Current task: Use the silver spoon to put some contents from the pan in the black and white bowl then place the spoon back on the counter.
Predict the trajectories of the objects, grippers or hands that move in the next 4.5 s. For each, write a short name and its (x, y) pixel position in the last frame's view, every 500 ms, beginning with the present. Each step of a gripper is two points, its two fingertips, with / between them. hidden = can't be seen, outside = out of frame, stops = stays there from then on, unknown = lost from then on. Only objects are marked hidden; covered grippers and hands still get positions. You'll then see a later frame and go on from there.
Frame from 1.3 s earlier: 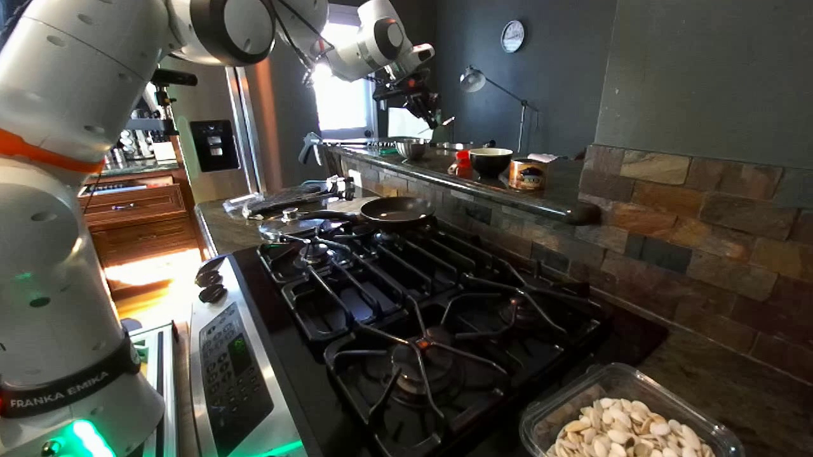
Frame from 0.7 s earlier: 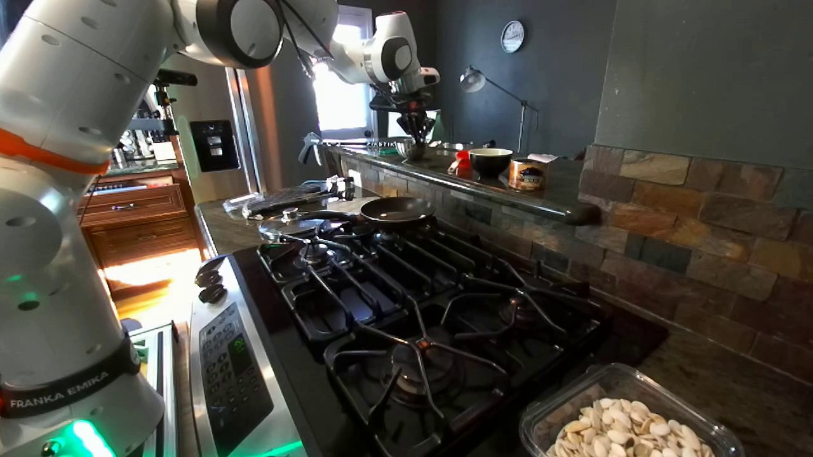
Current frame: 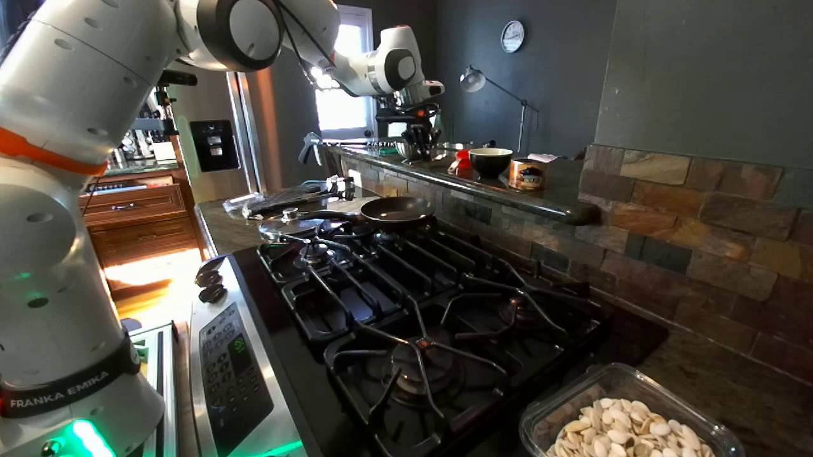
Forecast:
gripper: (429, 160)/(428, 160) (432, 163)/(431, 163) (439, 163)/(437, 163) (441, 164)/(437, 164) (449, 161)/(430, 162) (448, 154)/(423, 155) (439, 144)/(415, 143) (432, 130)/(408, 130) (422, 125)/(399, 127) (416, 125)/(393, 128)

